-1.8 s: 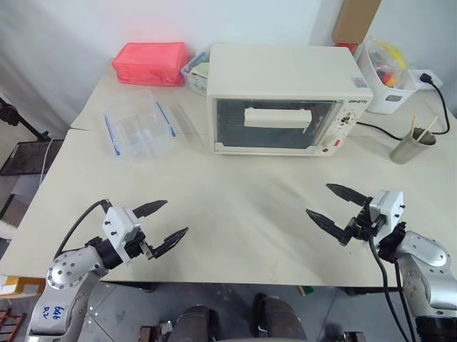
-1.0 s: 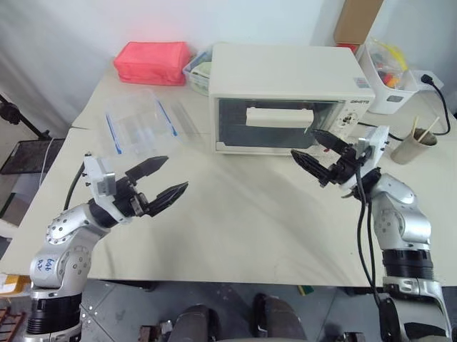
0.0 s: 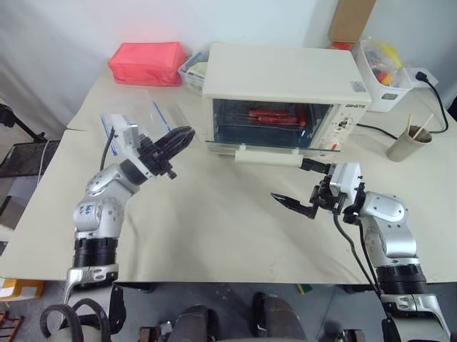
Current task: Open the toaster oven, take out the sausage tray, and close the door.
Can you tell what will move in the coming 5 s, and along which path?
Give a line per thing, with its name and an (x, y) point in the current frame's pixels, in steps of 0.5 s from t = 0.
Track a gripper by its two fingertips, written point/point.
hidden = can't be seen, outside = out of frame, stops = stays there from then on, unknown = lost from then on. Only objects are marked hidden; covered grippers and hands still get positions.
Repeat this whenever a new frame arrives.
glass toaster oven door with white handle: (271, 148) (276, 164) (275, 177) (266, 182) (265, 181) (262, 182) (262, 181) (262, 180) (270, 179) stops
metal tray with sausages: (265, 115) (274, 116) (276, 116) (270, 116) (269, 115) (264, 114) (263, 114) (265, 120) (274, 137) (275, 150) (270, 158)
left gripper: (191, 128)/(195, 131) (216, 144)/(219, 148) (234, 169)/(236, 172) (227, 183)/(232, 192) (199, 171)/(214, 190) (197, 168)/(215, 188) (210, 134)/(229, 151) (221, 116)/(239, 130) (225, 118)/(240, 131) (225, 129)/(236, 139) (226, 144)/(230, 150)
right gripper: (289, 160)/(271, 193) (308, 184)/(289, 215) (344, 193)/(319, 222) (340, 166)/(310, 195) (268, 118)/(253, 146) (248, 115)/(246, 124) (243, 119)/(243, 124) (243, 132)/(244, 136) (252, 155)/(253, 159) (255, 171)/(257, 176) (252, 180)/(254, 185)

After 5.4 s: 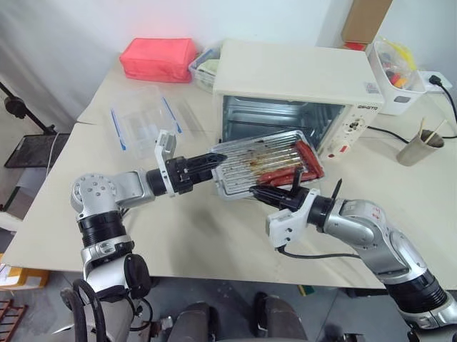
glass toaster oven door with white handle: (270, 180) (269, 180) (268, 180) (266, 181) (264, 180) (266, 166) (273, 133) (279, 127) (288, 128) (294, 128) (282, 127)
metal tray with sausages: (266, 164) (260, 165) (252, 163) (218, 171) (179, 185) (157, 188) (152, 194) (198, 195) (246, 198) (267, 205) (262, 206)
left gripper: (226, 156)/(226, 159) (226, 164)/(226, 167) (221, 170)/(220, 173) (190, 184)/(190, 188) (157, 203)/(158, 207) (141, 211)/(143, 215) (136, 217)/(139, 220) (175, 208)/(175, 212) (217, 201)/(216, 204) (240, 200)/(239, 203) (212, 200)/(215, 210)
right gripper: (249, 188)/(252, 193) (243, 191)/(246, 196) (241, 188)/(242, 207) (282, 189)/(281, 207) (320, 197)/(320, 200) (317, 182)/(316, 186) (323, 136)/(322, 140) (334, 171)/(326, 193) (351, 211)/(335, 247) (364, 222)/(345, 259) (358, 222)/(340, 259)

